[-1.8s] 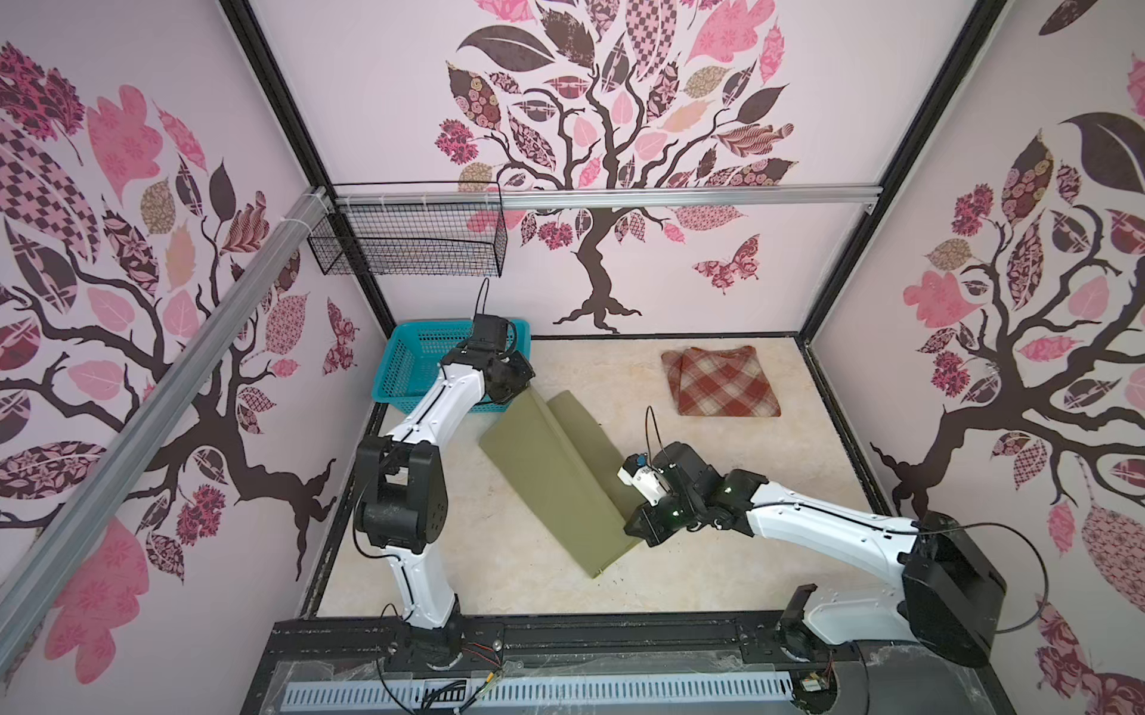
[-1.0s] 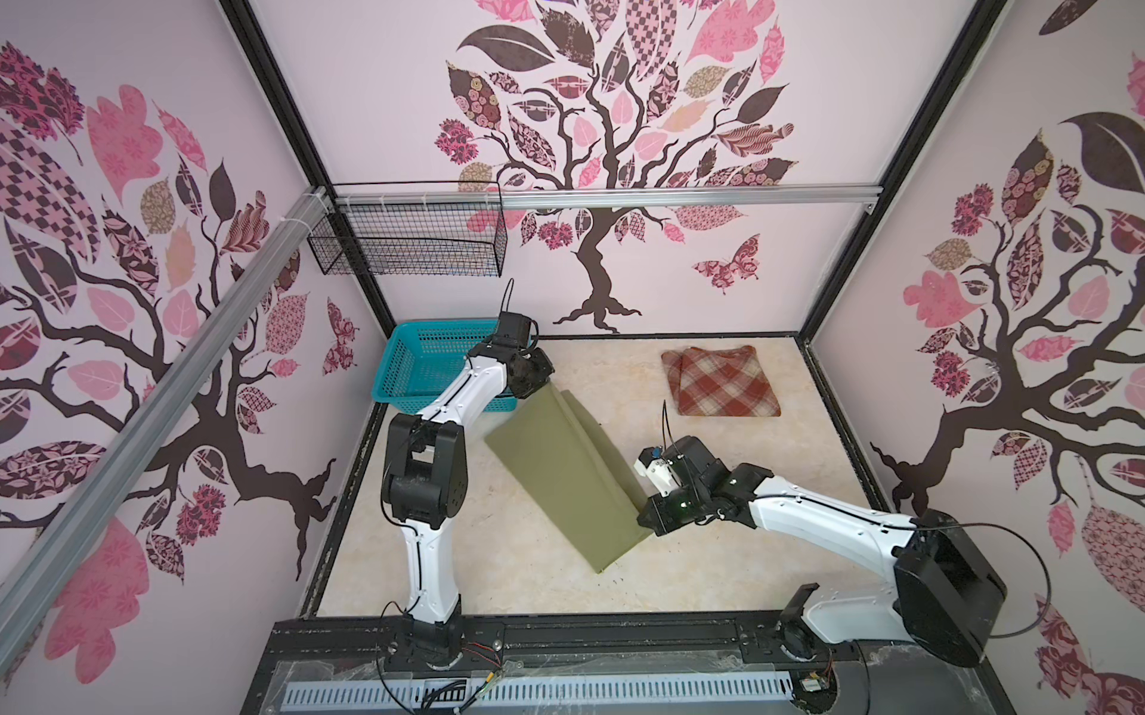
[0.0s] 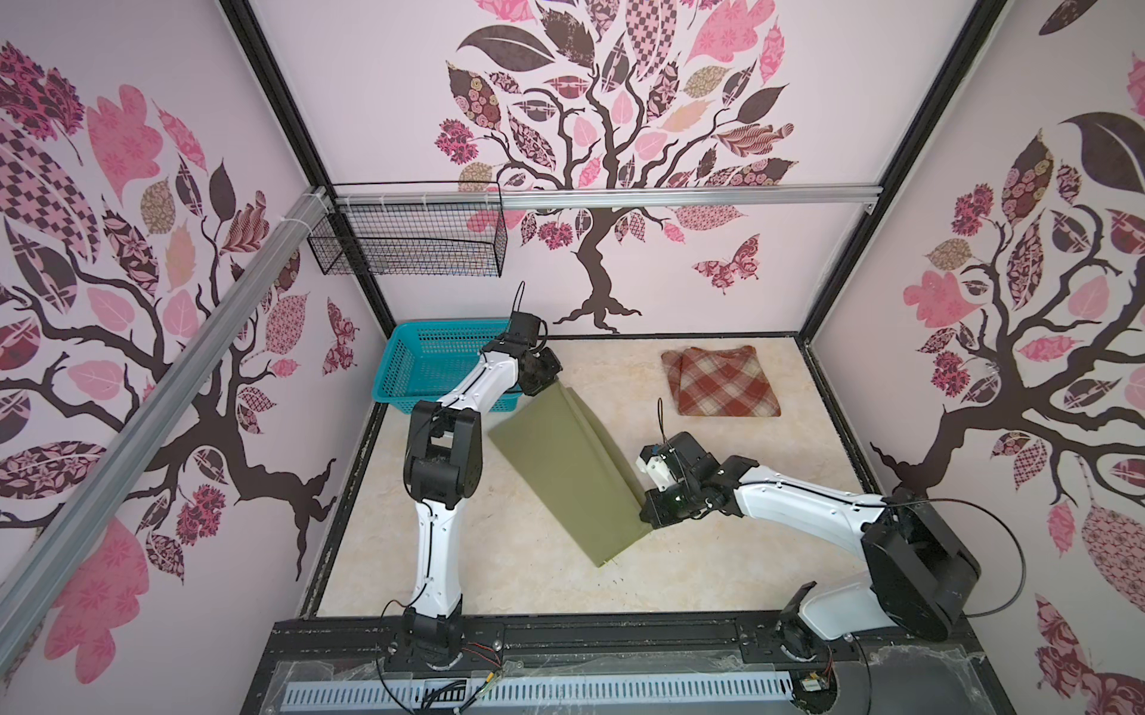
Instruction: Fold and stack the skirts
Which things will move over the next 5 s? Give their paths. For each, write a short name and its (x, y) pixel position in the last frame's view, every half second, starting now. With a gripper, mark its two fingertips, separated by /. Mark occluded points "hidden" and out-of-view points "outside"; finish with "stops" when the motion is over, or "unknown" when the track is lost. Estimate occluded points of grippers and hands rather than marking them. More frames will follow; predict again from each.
robot's left gripper: (552, 376)/(553, 376) (554, 374)/(555, 373) (557, 372)/(558, 372) (560, 375)/(560, 374) (562, 373)/(563, 372) (564, 374)/(564, 374) (560, 374)/(566, 368) (559, 362)/(564, 358) (550, 417)/(556, 413) (549, 423)/(555, 419) (551, 429)/(557, 426)
robot's right gripper: (641, 518)/(642, 518) (643, 511)/(644, 511) (646, 506)/(647, 506) (648, 507)/(649, 507) (650, 507)/(651, 507) (651, 507)/(652, 507) (646, 510)/(662, 508) (651, 494)/(654, 494) (641, 489)/(641, 489) (643, 502)/(643, 502) (648, 503)/(649, 503)

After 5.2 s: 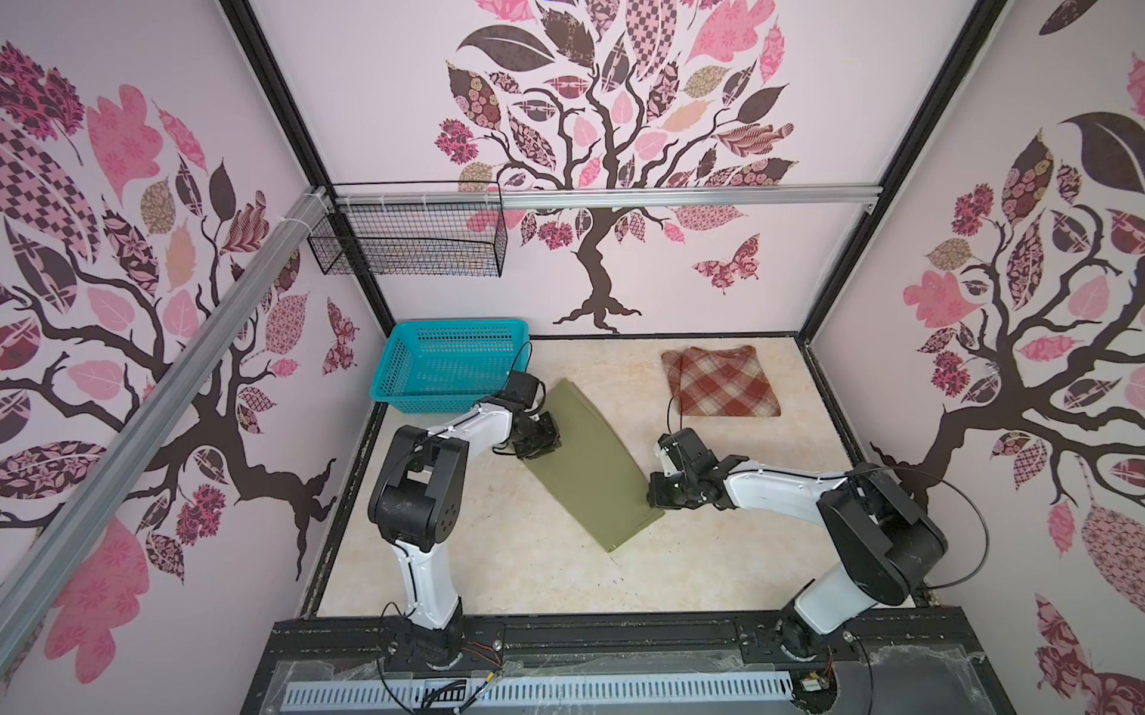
olive green skirt: (585, 463) (590, 457) (595, 451) (596, 450) (595, 451) (590, 455) (585, 465) (580, 475) (580, 475) (580, 475) (571, 487)
robot's left gripper: (552, 447)/(558, 444) (553, 460)/(560, 457) (554, 481)/(560, 477) (558, 448)/(564, 444) (548, 452)/(554, 449) (541, 471)/(546, 467) (545, 505)/(551, 501) (539, 485)/(546, 481) (529, 456)/(535, 452) (531, 468)/(536, 464) (518, 488)/(523, 484)
robot's right gripper: (648, 498)/(649, 498) (671, 468)/(671, 468) (649, 479)/(650, 479) (631, 499)/(632, 499) (641, 519)/(642, 519) (643, 510)/(644, 510) (642, 500)/(643, 500) (650, 517)/(651, 517) (658, 502)/(659, 502) stops

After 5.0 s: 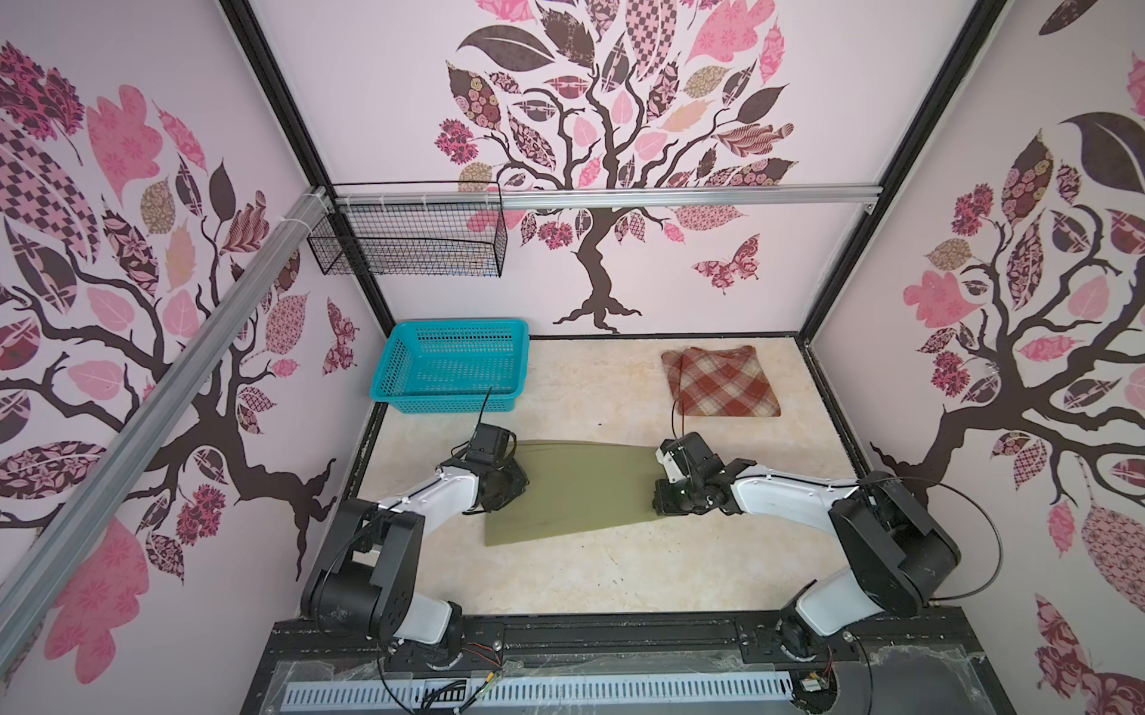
robot's left gripper: (516, 490)/(521, 486) (520, 473)/(527, 470) (578, 470)/(585, 469) (594, 479)/(601, 478) (611, 492)/(618, 491) (616, 493)/(623, 492) stops
robot's right gripper: (654, 505)/(655, 505) (652, 482)/(652, 482) (683, 459)/(689, 461) (677, 470)/(689, 476) (668, 477)/(679, 483) (658, 480)/(670, 486) (653, 476)/(664, 481) (650, 474)/(660, 479) (642, 474)/(651, 479) stops

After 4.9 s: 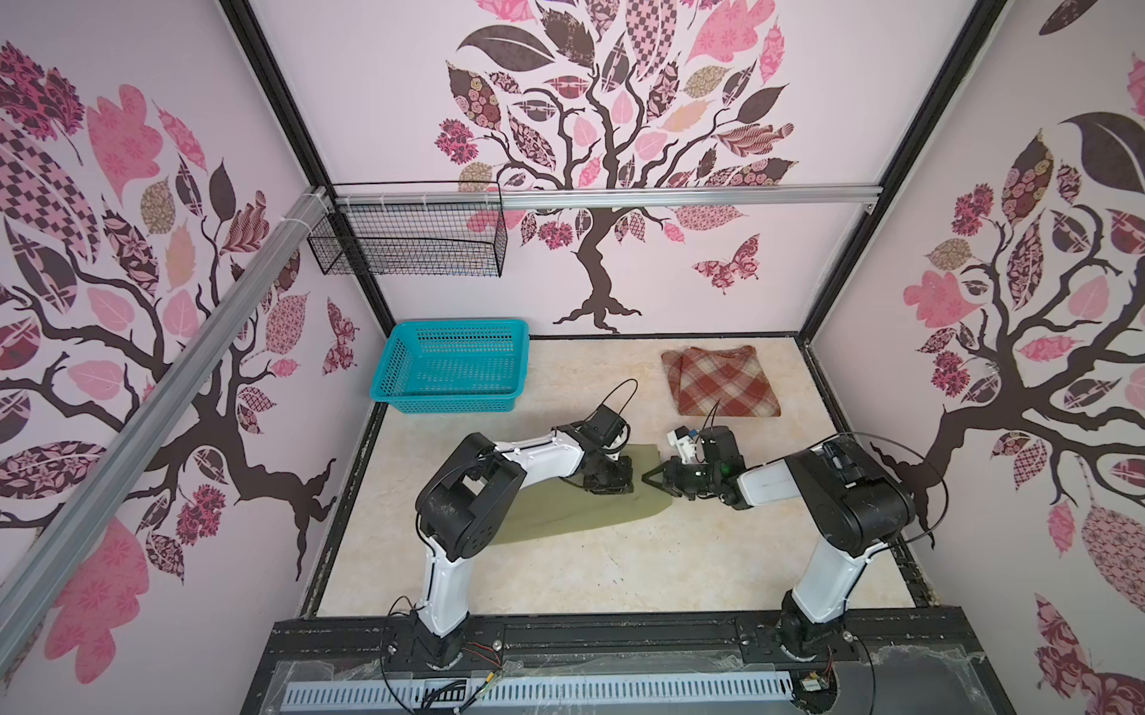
olive green skirt: (569, 490) (576, 486) (603, 474) (625, 465) (635, 463) (633, 468) (633, 471) stops
robot's left gripper: (625, 490)/(631, 490) (602, 470)/(609, 469) (559, 479)/(566, 477) (549, 488)/(555, 485) (571, 496)/(578, 494) (602, 509)/(608, 507) (609, 513)/(615, 511) (588, 510)/(596, 508) (593, 506)/(600, 504) (610, 517)/(617, 516) (611, 516)/(618, 515)
robot's right gripper: (643, 480)/(643, 480) (649, 461)/(650, 461) (671, 448)/(673, 448) (693, 443)/(695, 443) (689, 432)/(692, 431) (653, 437)/(655, 436) (641, 466)/(643, 466) (638, 458)/(640, 458) (636, 456)/(639, 456) (634, 449)/(636, 449) (630, 459)/(632, 459)

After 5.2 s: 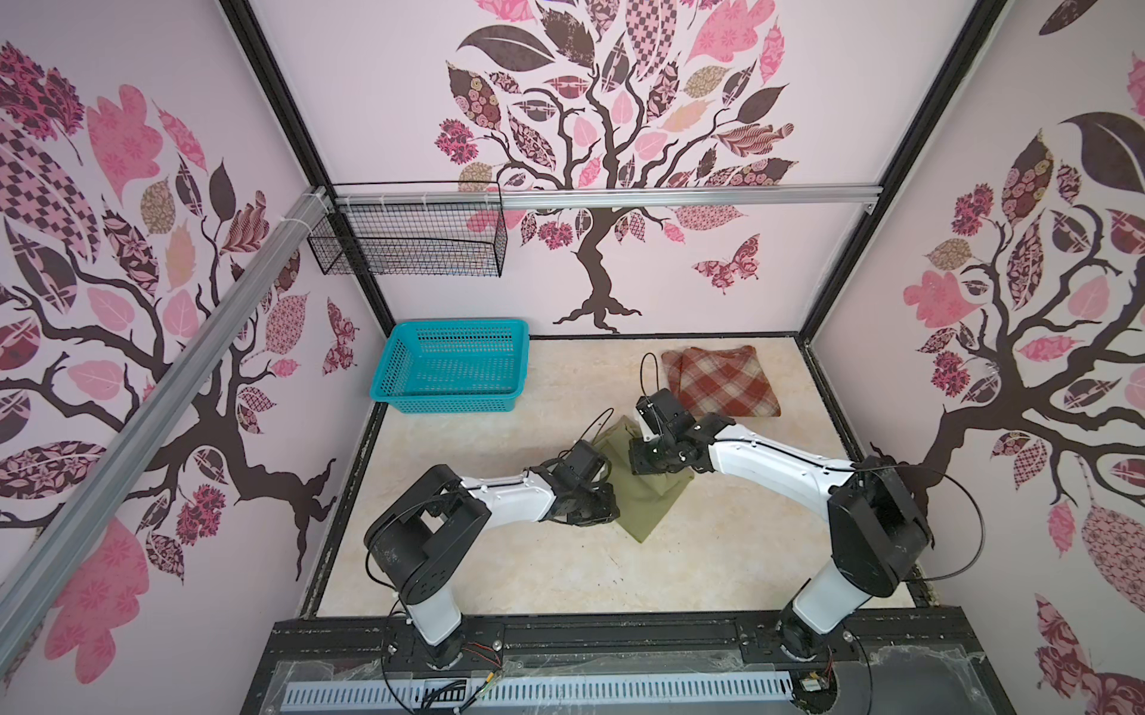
robot's left gripper: (611, 516)/(618, 515) (612, 516)/(619, 515) (612, 516)/(619, 515) (612, 517)/(618, 515) (593, 513)/(600, 511) (579, 510)/(586, 507) (577, 512)/(584, 509) (576, 502)/(584, 500) (603, 460)/(610, 458) (601, 474)/(608, 471) (612, 455)/(618, 453)
robot's right gripper: (632, 463)/(634, 463) (626, 464)/(628, 464) (623, 467)/(626, 467) (621, 474)/(623, 474) (613, 475)/(623, 474) (606, 479)/(624, 477) (601, 480)/(624, 479) (598, 470)/(620, 469) (651, 463)/(652, 463) (666, 462)/(666, 462) (665, 493)/(666, 493)

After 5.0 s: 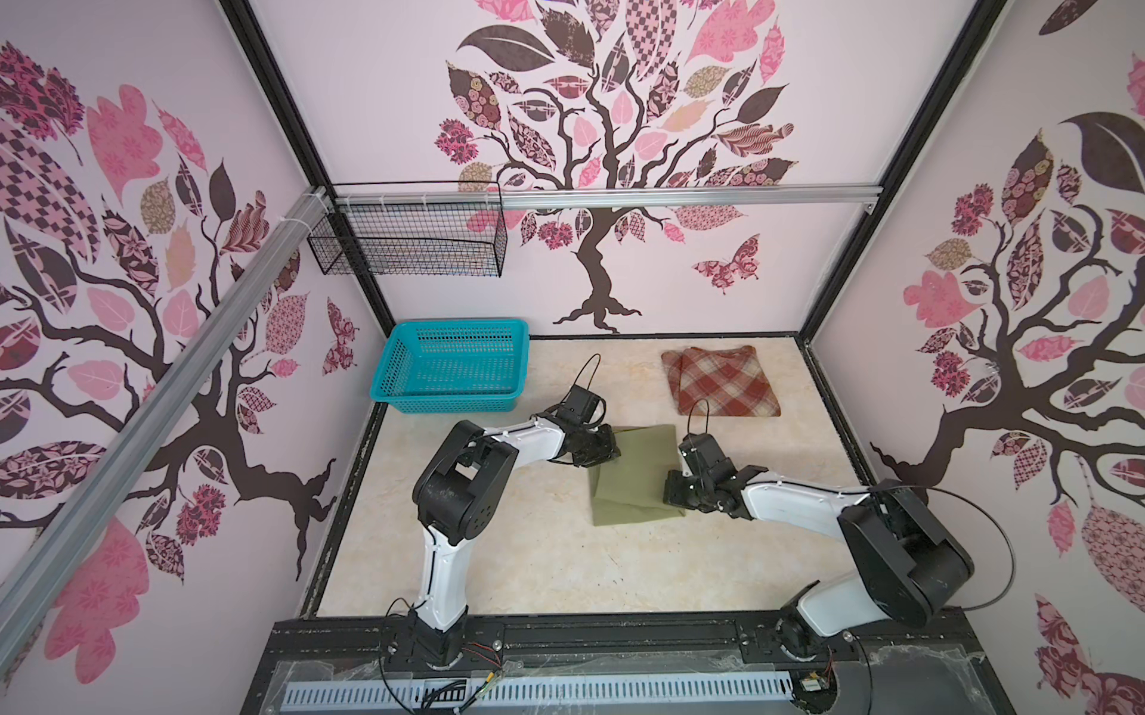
robot's left gripper: (612, 455)/(618, 453) (619, 437)/(625, 435) (606, 498)/(613, 496) (592, 497)/(599, 494) (585, 472)/(590, 470) (588, 456)/(594, 454) (593, 482)/(600, 480) (589, 491)/(595, 489) (582, 490)/(588, 489) (612, 484)/(619, 483) (625, 494)/(632, 493)
robot's right gripper: (665, 493)/(666, 493) (652, 452)/(653, 452) (668, 446)/(669, 446) (673, 460)/(673, 460) (666, 511)/(666, 512) (646, 456)/(647, 456) (645, 461)/(645, 462) (649, 465)/(650, 465) (661, 452)/(672, 455) (670, 478)/(687, 486) (665, 480)/(681, 488)

